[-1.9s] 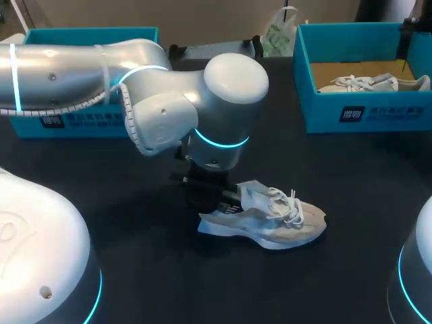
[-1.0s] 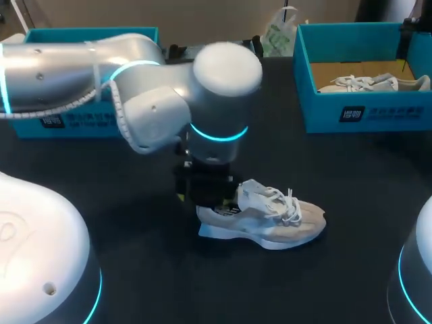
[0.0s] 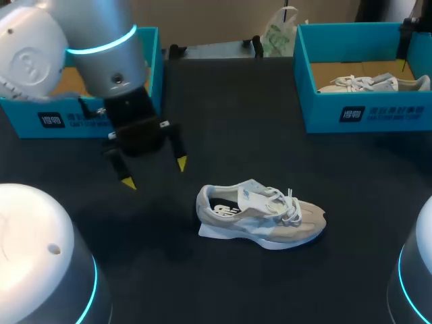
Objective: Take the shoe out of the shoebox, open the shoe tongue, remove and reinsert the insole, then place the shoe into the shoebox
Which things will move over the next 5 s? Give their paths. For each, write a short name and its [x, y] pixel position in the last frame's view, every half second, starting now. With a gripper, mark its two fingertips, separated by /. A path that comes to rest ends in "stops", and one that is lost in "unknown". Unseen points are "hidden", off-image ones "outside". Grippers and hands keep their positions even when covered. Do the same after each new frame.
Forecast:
robot's left gripper: [178, 170]/[137, 186] [153, 165]/[121, 192] [145, 172]/[121, 205] [135, 184]/[121, 217] [135, 187]/[126, 219] [136, 194]/[131, 226] [155, 197]/[152, 228] [161, 197]/[158, 227] [177, 198]/[176, 226] [188, 194]/[188, 221] [200, 195]/[199, 223]

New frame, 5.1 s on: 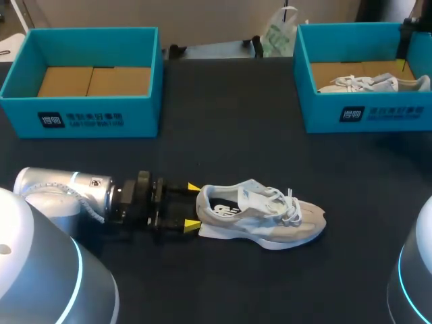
beige and white sneaker: [260, 216] [260, 216] [260, 216] [260, 216] [260, 216] [260, 216] [260, 214] [255, 209] stops
black insole with white logo: [260, 217] [260, 217] [260, 217] [260, 217] [260, 217] [260, 217] [260, 216] [255, 211] stops
robot's left gripper: [201, 196]/[200, 223] [209, 198]/[207, 226] [215, 200]/[212, 228] [218, 199]/[215, 228] [222, 199]/[219, 228] [227, 201]/[224, 229] [227, 202]/[226, 228] [221, 199]/[222, 226] stops
robot's right gripper: [403, 72]/outside [403, 72]/outside [403, 72]/outside [403, 72]/outside [403, 72]/outside [403, 72]/outside [403, 72]/outside [403, 72]/outside [403, 72]/outside [376, 75]/[418, 79] [357, 86]/[400, 91]

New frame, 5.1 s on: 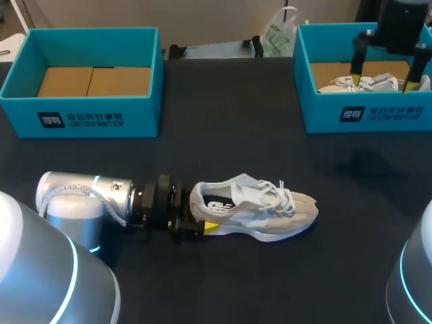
robot's right gripper: [358, 87]/[400, 92] [301, 121]/[345, 125] [288, 127]/[332, 130] [246, 159]/[290, 158] [229, 167]/[271, 163] [223, 181]/[262, 173] [223, 191]/[259, 181] [228, 197]/[261, 186] [236, 202]/[269, 192] [250, 197]/[284, 190] [257, 191]/[289, 185]

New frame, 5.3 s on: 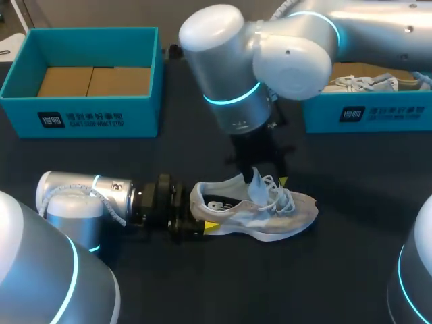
robot's right gripper: [260, 188]/[281, 185] [263, 189]/[272, 188] [291, 187]/[292, 187] [302, 195]/[303, 195] [304, 205]/[309, 206] [297, 198]/[313, 200] [286, 168]/[306, 167] [260, 154]/[273, 148] [234, 168]/[234, 168] [221, 172]/[221, 172] [213, 185]/[213, 185]

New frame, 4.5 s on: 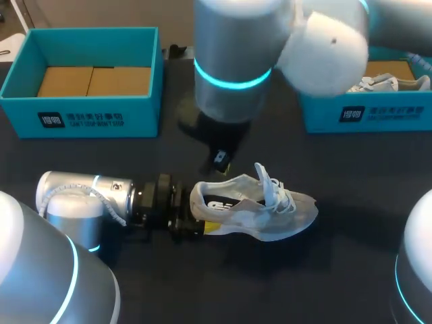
robot's right gripper: [221, 172]/[221, 172] [213, 185]/[213, 185] [211, 191]/[211, 191] [221, 194]/[221, 194] [222, 202]/[222, 202] [229, 207]/[229, 207] [243, 207]/[243, 203] [249, 213]/[249, 203] [249, 218]/[249, 207] [246, 227]/[247, 215] [245, 221]/[245, 220]

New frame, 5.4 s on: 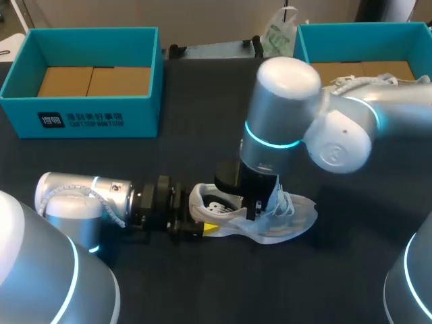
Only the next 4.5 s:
black insole with white logo: [252, 215] [252, 213] [252, 211] [252, 207] [248, 205] [245, 203] [241, 201] stops
robot's right gripper: [244, 222]/[244, 221] [248, 214]/[248, 214] [249, 207]/[249, 206] [254, 203]/[254, 203] [239, 196]/[238, 195] [234, 199]/[230, 184] [234, 193]/[232, 179] [227, 191]/[224, 179] [225, 193]/[220, 180] [220, 197]/[215, 186]

